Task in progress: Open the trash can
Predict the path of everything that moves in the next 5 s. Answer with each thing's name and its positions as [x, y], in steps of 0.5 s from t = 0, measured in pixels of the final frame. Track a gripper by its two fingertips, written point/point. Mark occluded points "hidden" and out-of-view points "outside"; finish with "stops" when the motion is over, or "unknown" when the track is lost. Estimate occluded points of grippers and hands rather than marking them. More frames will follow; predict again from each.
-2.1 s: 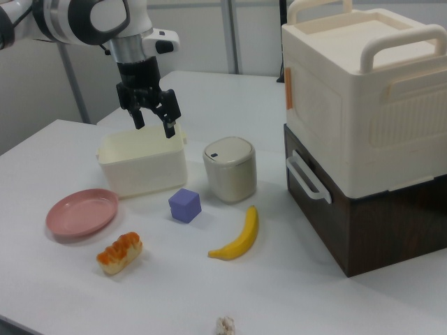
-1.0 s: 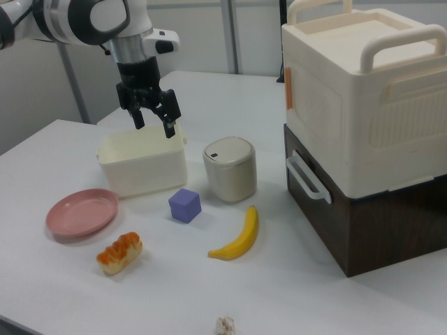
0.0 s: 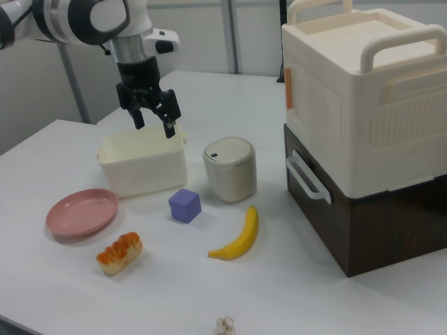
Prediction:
gripper: [171, 136]/[143, 129] [172, 136]/[144, 128] [172, 138]/[144, 130] [170, 140]/[142, 132] [178, 136]/[157, 132] [187, 144]/[186, 144] [200, 133]/[200, 133] [223, 137]/[223, 137] [217, 143]/[217, 143] [214, 148]/[214, 148] [217, 148]/[217, 148]

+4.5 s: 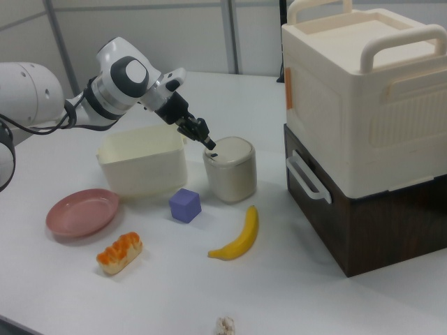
beige trash can lid: [230, 149] [230, 149] [230, 149] [230, 149] [230, 149] [230, 149] [230, 149] [230, 149] [230, 149] [233, 141] [236, 133]
gripper: [214, 148]/[214, 148] [218, 149]/[217, 149] [222, 155]/[222, 155] [222, 155]/[222, 155] [222, 154]/[222, 154] [222, 150]/[222, 150] [221, 151]/[221, 151] [218, 153]/[218, 153] [218, 155]/[217, 155] [227, 137]/[226, 137] [227, 115]/[227, 115]

